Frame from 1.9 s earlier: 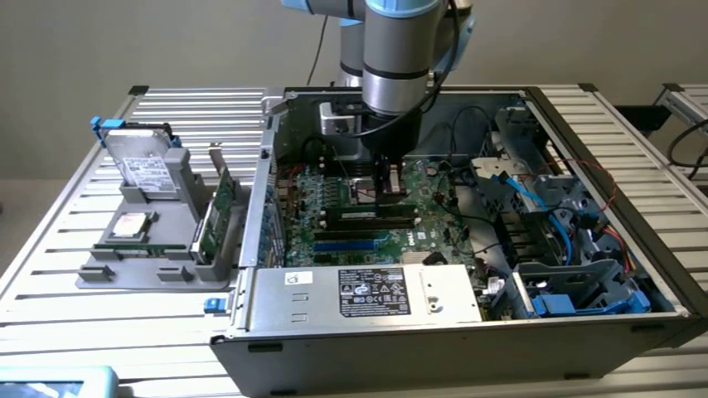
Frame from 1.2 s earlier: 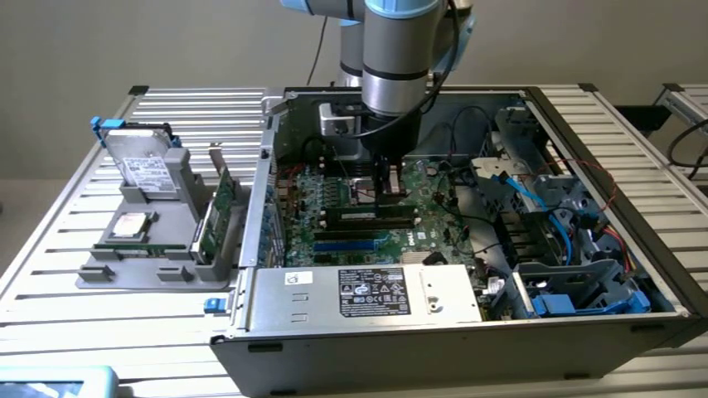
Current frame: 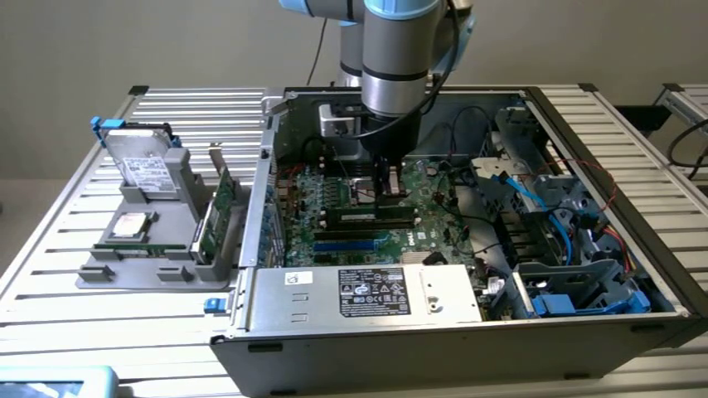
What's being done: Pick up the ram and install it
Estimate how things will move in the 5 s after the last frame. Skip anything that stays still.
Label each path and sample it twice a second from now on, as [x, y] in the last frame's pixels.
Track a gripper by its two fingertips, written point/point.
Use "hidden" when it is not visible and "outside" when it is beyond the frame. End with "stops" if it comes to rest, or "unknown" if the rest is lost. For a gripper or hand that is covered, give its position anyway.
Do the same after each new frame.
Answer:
gripper: [380, 214]/[381, 216] [380, 215]/[380, 217] [380, 214]/[380, 216] [380, 215]/[380, 216] [380, 215]/[380, 217] [380, 215]/[380, 217] [380, 216]/[380, 217] [379, 212]/[381, 220] [382, 209]/[385, 217] [390, 206]/[392, 213] [395, 204]/[398, 212]

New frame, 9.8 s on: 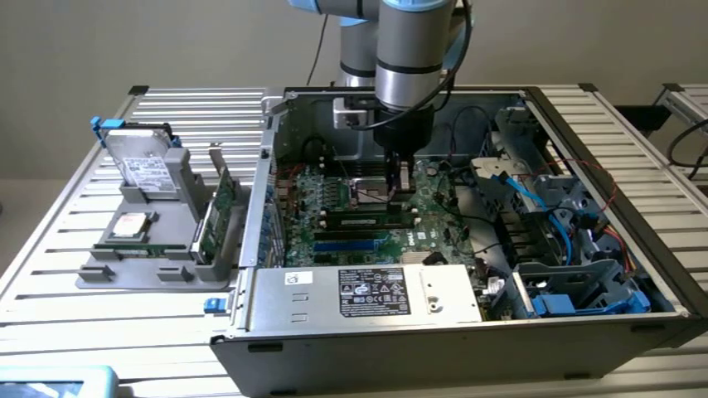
gripper: [393, 213]/[393, 213] [393, 213]/[393, 214] [393, 215]/[393, 215] [393, 215]/[393, 216] [393, 215]/[393, 215] [388, 209]/[388, 209] [377, 209]/[377, 209] [369, 210]/[369, 210] [367, 212]/[367, 212] stops

